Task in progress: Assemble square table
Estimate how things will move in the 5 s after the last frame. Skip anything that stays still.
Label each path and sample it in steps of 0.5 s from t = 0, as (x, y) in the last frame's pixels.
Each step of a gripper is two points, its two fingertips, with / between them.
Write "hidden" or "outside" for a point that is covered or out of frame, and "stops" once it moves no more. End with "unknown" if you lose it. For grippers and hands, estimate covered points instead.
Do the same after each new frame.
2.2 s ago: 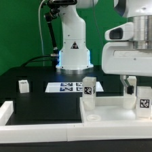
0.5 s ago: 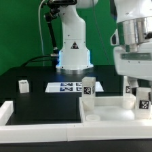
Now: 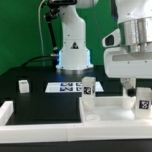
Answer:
white table leg: (143, 104) (144, 104) (144, 104) (143, 104) (144, 104) (144, 104) (143, 104) (142, 104) (144, 105) (141, 105) (139, 104)
gripper: (133, 96)/outside (135, 98)/outside (139, 98)/(151, 100) (146, 97)/(149, 100) (137, 99)/outside (129, 100)/outside (134, 100)/outside (136, 100)/(147, 101) (141, 98)/(143, 102) (139, 98)/(137, 102) (139, 97)/(135, 104)

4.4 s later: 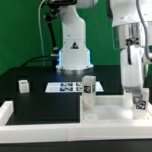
white table leg: (141, 105) (139, 104) stops
gripper: (140, 98)/(139, 102) (139, 97)/(135, 104) (118, 75)/(115, 78) (120, 77)/(116, 81) (99, 70)/(98, 71) (93, 74)/(103, 74) (65, 73)/(84, 71) (58, 73)/(81, 72) (33, 77)/(56, 77) (26, 80)/(49, 79) (21, 84)/(41, 82)

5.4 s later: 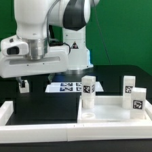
white table leg: (24, 86) (24, 86) (24, 86) (24, 86) (24, 86) (24, 86) (25, 86) (25, 79) (28, 72) (43, 65) (57, 58)
gripper: (25, 86)/(46, 84) (10, 79)/(31, 77) (11, 78)/(32, 76) (12, 82)/(32, 80) (15, 87)/(33, 84) (20, 86)/(28, 85) (20, 86)/(28, 85) (21, 71)/(30, 70) (27, 69)/(37, 67) (37, 57)/(47, 56) (54, 55)/(66, 55)

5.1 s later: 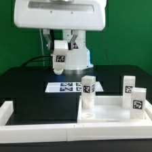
white table leg: (60, 57) (63, 58) (69, 60) (89, 63) (71, 66) (98, 76) (90, 81) (85, 91) (90, 97) (91, 101) (90, 102)
gripper: (54, 51)/(66, 51) (47, 47)/(60, 49) (68, 52)/(81, 55) (83, 51)/(96, 53) (64, 54)/(77, 55) (95, 64)/(108, 65) (80, 71)/(93, 71) (77, 80)/(90, 81) (84, 87)/(96, 87) (84, 92)/(97, 93) (77, 93)/(104, 93)

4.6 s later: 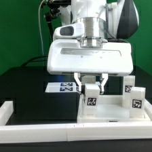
white table leg: (137, 104) (137, 104) (137, 104) (137, 104) (138, 103) (141, 103) (144, 103) (143, 103) stops
white table leg: (91, 102) (90, 102) (89, 101) (89, 101) (89, 101) (90, 101) (93, 101) (94, 103) stops
white square tabletop: (113, 110) (113, 110) (113, 110) (113, 110) (113, 110) (115, 110) (116, 110) stops
gripper: (84, 93)/(97, 93) (77, 93)/(104, 93) (76, 93)/(104, 94) (78, 96)/(107, 94) (78, 95)/(101, 94) (83, 96)/(96, 95) (89, 96)/(95, 96) (94, 95)/(96, 96) (87, 98)/(105, 97) (83, 98)/(112, 95) (90, 97)/(104, 96)

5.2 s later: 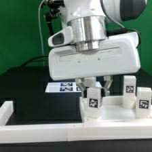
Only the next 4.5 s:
gripper: (89, 97)/(102, 96) (94, 97)/(99, 99) (91, 99)/(102, 99) (83, 100)/(109, 98) (78, 101)/(106, 96) (86, 99)/(99, 98) (91, 98)/(99, 100) (96, 97)/(98, 100) (97, 98)/(97, 101) (90, 99)/(105, 103)

